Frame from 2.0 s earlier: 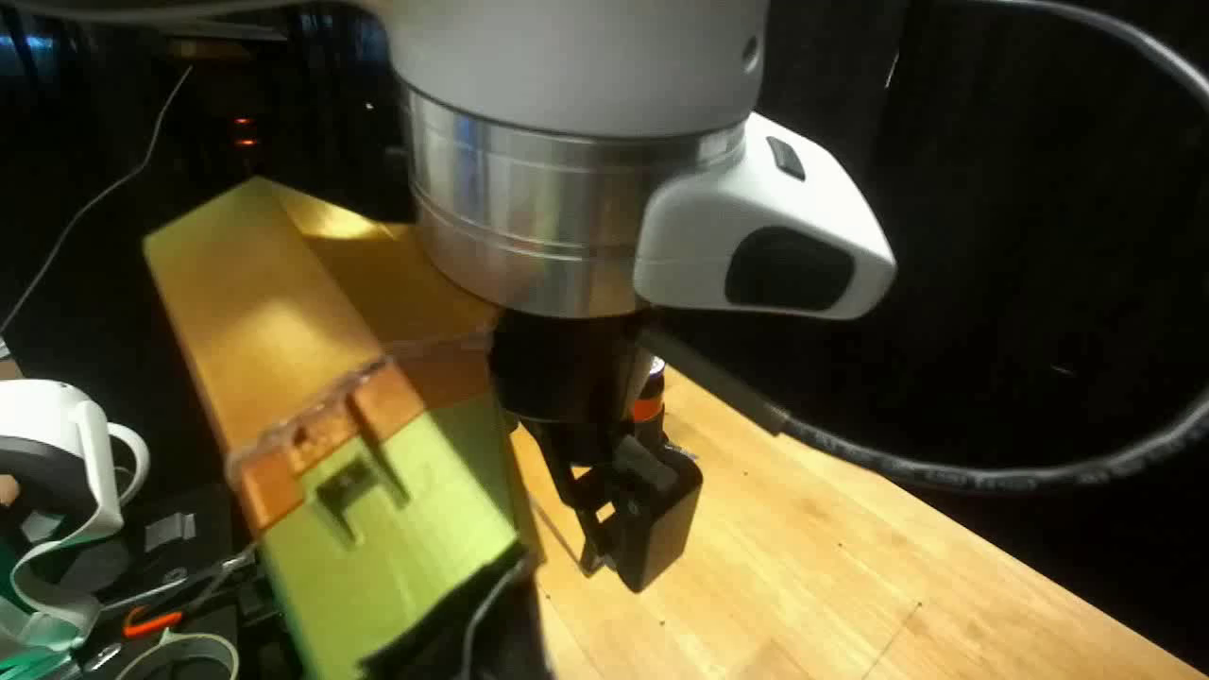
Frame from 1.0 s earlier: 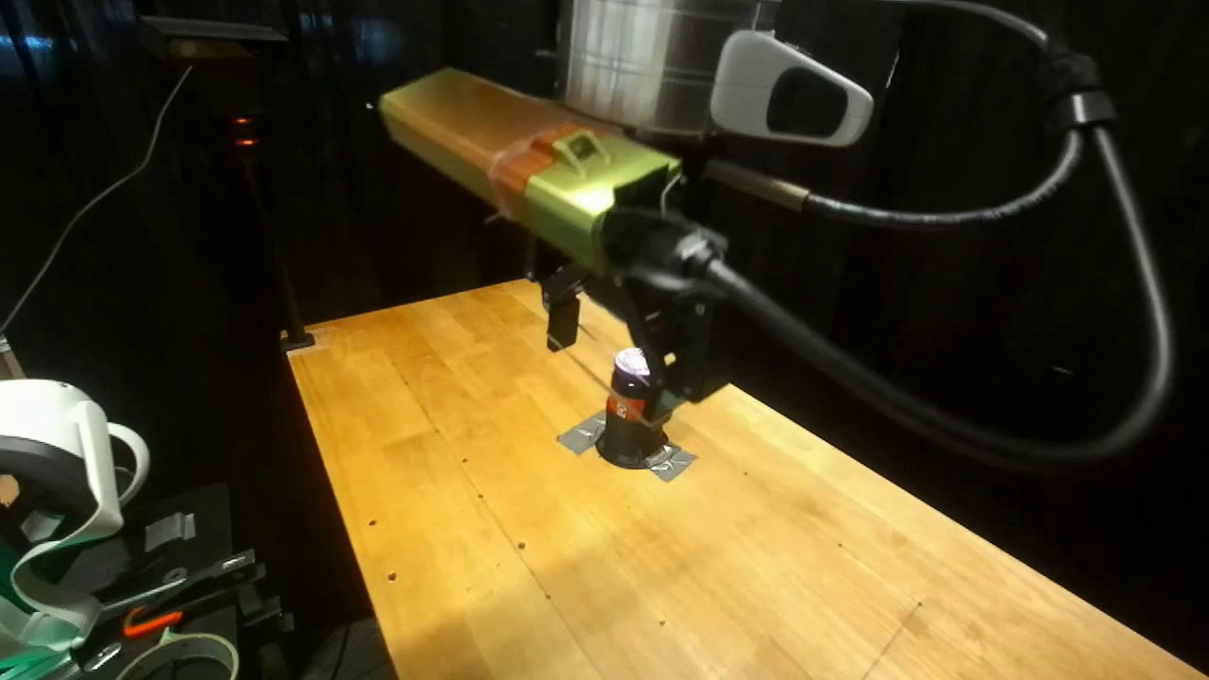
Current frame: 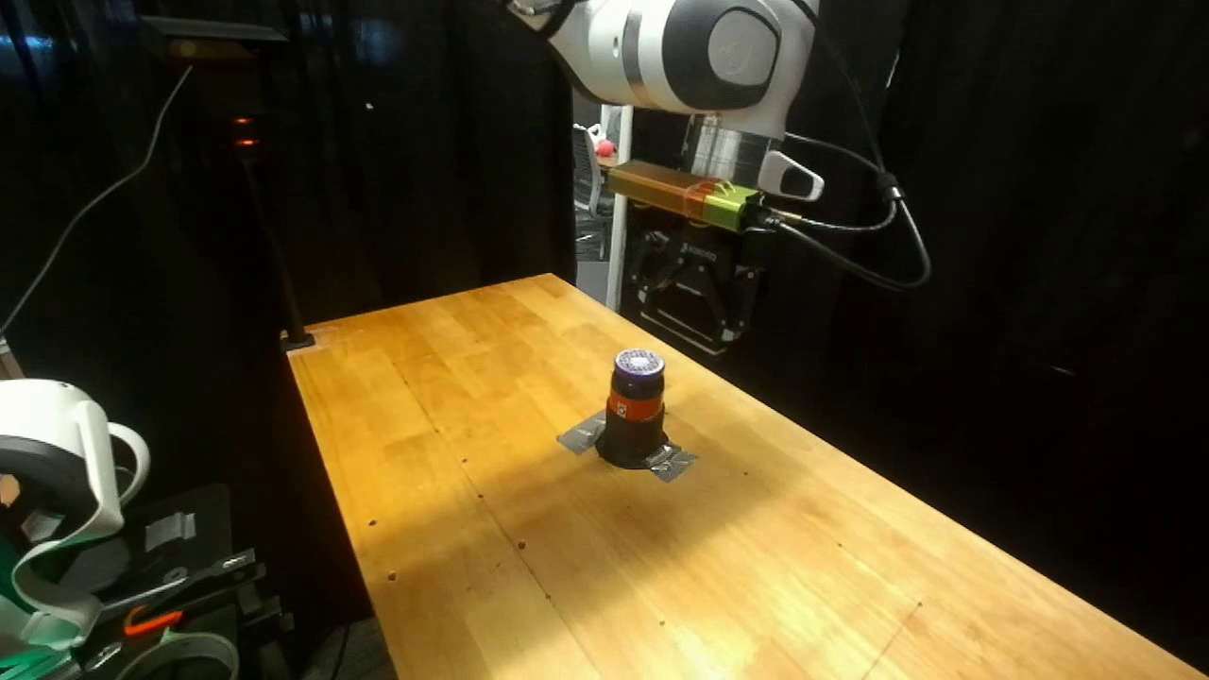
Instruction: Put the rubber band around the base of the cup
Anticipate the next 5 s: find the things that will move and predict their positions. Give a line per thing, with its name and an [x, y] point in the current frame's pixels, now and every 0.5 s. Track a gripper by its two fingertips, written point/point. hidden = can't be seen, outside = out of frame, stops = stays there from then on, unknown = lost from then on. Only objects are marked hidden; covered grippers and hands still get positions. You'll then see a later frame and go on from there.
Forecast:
rubber band: [682, 332] [687, 348] [669, 358] [660, 364] [653, 369] [646, 374] [641, 378] [637, 381] [622, 398] [611, 413] [617, 410]
gripper: [714, 360]/[651, 328] [720, 369]/[660, 343] [700, 377]/[644, 349] [685, 382]/[631, 354] [677, 390]/[623, 361] [674, 396]/[621, 363] [670, 401]/[620, 365] [664, 406]/[613, 369] [643, 427]/[593, 387] [635, 441]/[584, 401] [649, 433]/[596, 398]

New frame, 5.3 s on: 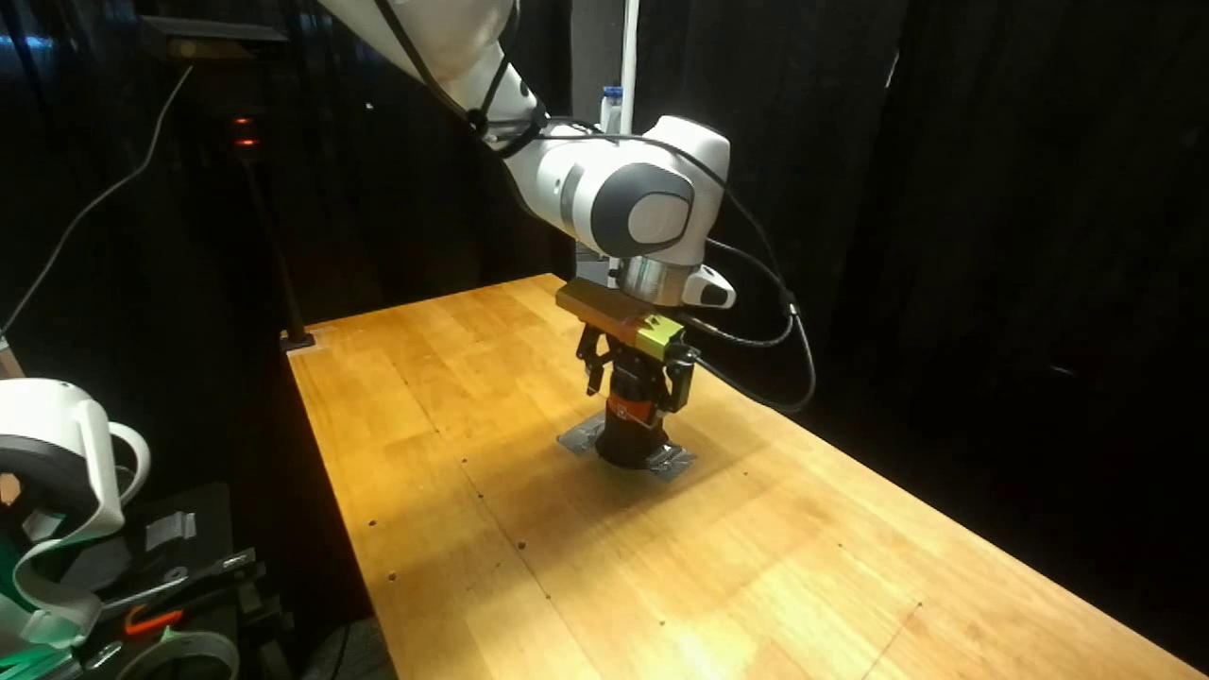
gripper: [648, 428]/[594, 396] [652, 420]/[595, 394] [661, 415]/[602, 393] [671, 406]/[613, 386] [671, 407]/[612, 386] [669, 413]/[608, 390] [668, 418]/[607, 392] [661, 424]/[614, 401] [653, 426]/[642, 420] [648, 421]/[643, 418] [636, 388]/[631, 387]

